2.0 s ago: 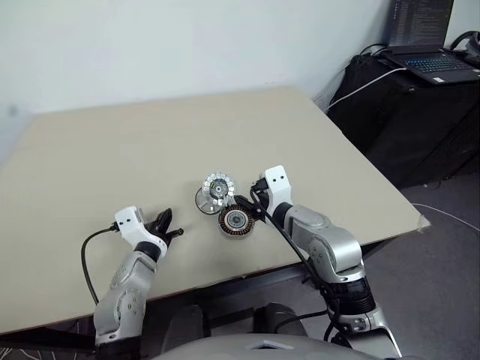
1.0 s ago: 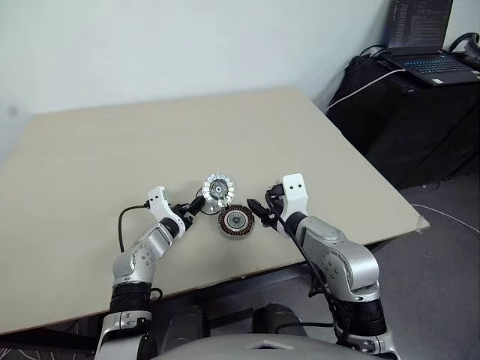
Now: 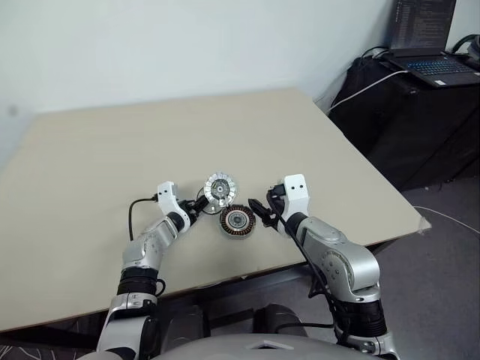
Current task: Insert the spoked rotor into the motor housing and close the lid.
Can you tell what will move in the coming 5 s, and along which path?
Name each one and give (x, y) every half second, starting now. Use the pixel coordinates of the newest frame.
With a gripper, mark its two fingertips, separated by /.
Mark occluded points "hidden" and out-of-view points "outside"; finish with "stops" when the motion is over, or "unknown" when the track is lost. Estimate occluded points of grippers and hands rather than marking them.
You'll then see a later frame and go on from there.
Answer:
spoked rotor: (212, 200) (213, 200) (213, 199) (213, 195) (195, 194) (139, 181) (213, 201) (235, 215) (239, 217) stops
left gripper: (207, 195)/(209, 200) (211, 193)/(213, 198) (211, 192)/(213, 196) (209, 188)/(210, 192) (185, 188)/(186, 191) (121, 178)/(124, 181) (201, 193)/(203, 197) (223, 206)/(225, 209) (229, 208)/(230, 211) (231, 207)/(232, 211) (236, 203)/(234, 211)
right gripper: (248, 200)/(251, 199) (249, 200)/(251, 199) (249, 200)/(251, 199) (249, 200)/(251, 199) (248, 201)/(250, 199) (245, 203)/(247, 202) (262, 204)/(264, 203) (262, 221)/(273, 211) (253, 233)/(269, 217) (251, 235)/(267, 219) (250, 236)/(266, 219)

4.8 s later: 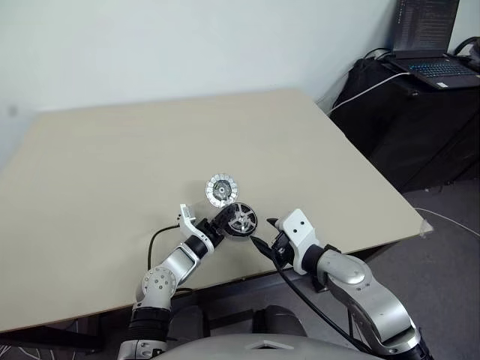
left gripper: (235, 204)/(234, 212) (237, 201)/(235, 210) (235, 200)/(233, 209) (226, 203)/(228, 210) (210, 211)/(229, 211) (190, 218)/(213, 222) (191, 226)/(202, 229) (200, 226)/(203, 227) stops
right gripper: (251, 236)/(266, 220) (249, 235)/(265, 218) (249, 235)/(265, 218) (249, 236)/(265, 218) (248, 234)/(264, 217) (243, 225)/(259, 208) (234, 225)/(250, 207) (231, 225)/(249, 210) (237, 221)/(251, 208) (237, 223)/(247, 212) (236, 224)/(245, 215)

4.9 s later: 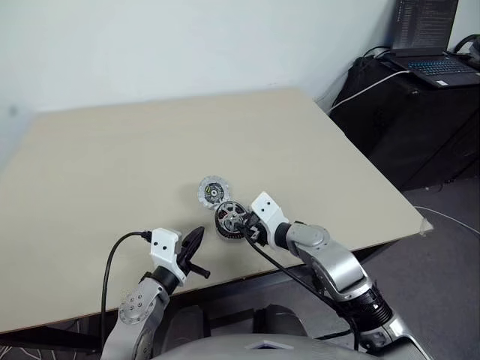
left gripper: (202, 227)/(204, 228) (202, 225)/(205, 227) (204, 224)/(206, 225) (205, 223)/(207, 225) (207, 226)/(209, 228) (208, 232)/(210, 233) (209, 237)/(211, 239) (211, 238)/(213, 240) stops
right gripper: (235, 224)/(245, 214) (240, 223)/(245, 216) (241, 223)/(245, 217) (242, 223)/(245, 217) (244, 221)/(247, 216) (243, 221)/(246, 216) (242, 221)/(245, 215) (241, 220)/(244, 214) (237, 216)/(241, 210) (232, 215)/(237, 209) (234, 222)/(240, 212)

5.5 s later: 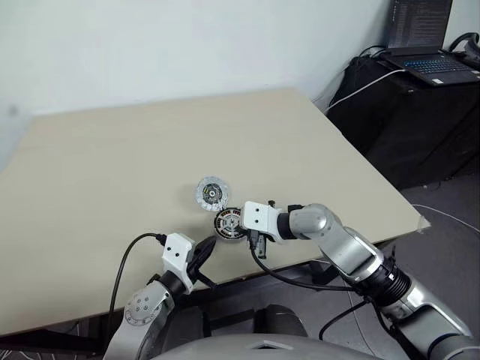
spoked rotor: (231, 223) (233, 223) (234, 222) (244, 227) (241, 230) (232, 228) (227, 228) (226, 229) (225, 229) (225, 229) (228, 227)
round silver motor lid: (212, 193) (215, 193) (221, 191) (237, 193) (248, 200) (253, 204) (255, 202) (257, 206) (257, 208) (257, 208) (263, 212)
motor housing with copper coils: (231, 226) (233, 226) (234, 225) (244, 229) (241, 232) (232, 231) (227, 230) (226, 231) (225, 232) (225, 232) (228, 230)
right gripper: (235, 229)/(244, 215) (236, 243)/(241, 211) (236, 239)/(242, 210) (245, 241)/(252, 212) (235, 240)/(250, 216) (220, 237)/(238, 217) (211, 234)/(231, 215) (221, 242)/(232, 214) (227, 251)/(231, 215) (226, 250)/(231, 215) (228, 244)/(234, 212)

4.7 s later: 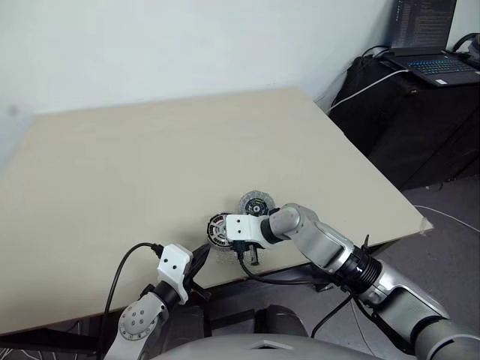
spoked rotor: (225, 229) (230, 226) (241, 225) (231, 231) stops
round silver motor lid: (257, 208) (268, 214) (277, 223) (273, 223) hidden (270, 228) (265, 226) (260, 223) (244, 226) (235, 232) (234, 231)
motor housing with copper coils: (225, 232) (230, 228) (241, 228) (231, 234) stops
right gripper: (226, 247)/(232, 214) (229, 241)/(236, 211) (238, 241)/(247, 211) (226, 246)/(239, 218) (230, 234)/(240, 210) (246, 218)/(251, 200) (257, 220)/(260, 209) (267, 222)/(270, 217) (246, 218)/(248, 215) (236, 226)/(238, 223) (238, 236)/(241, 233)

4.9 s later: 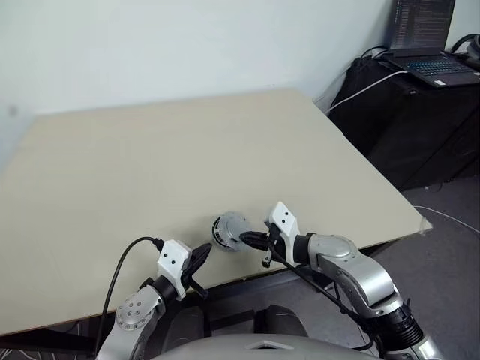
left gripper: (210, 243)/(212, 245) (209, 242)/(211, 244) (208, 241)/(211, 243) (208, 238)/(210, 240) (209, 238)/(211, 240) (210, 238)/(212, 240) (209, 240)/(211, 242) (207, 243)/(209, 245) (205, 236)/(208, 238) (204, 229)/(206, 231) (207, 218)/(209, 220)
right gripper: (239, 237)/(241, 234) (235, 233)/(238, 230) (232, 229)/(234, 226) (227, 223)/(235, 214) (224, 231)/(236, 215) (221, 240)/(237, 216) stops

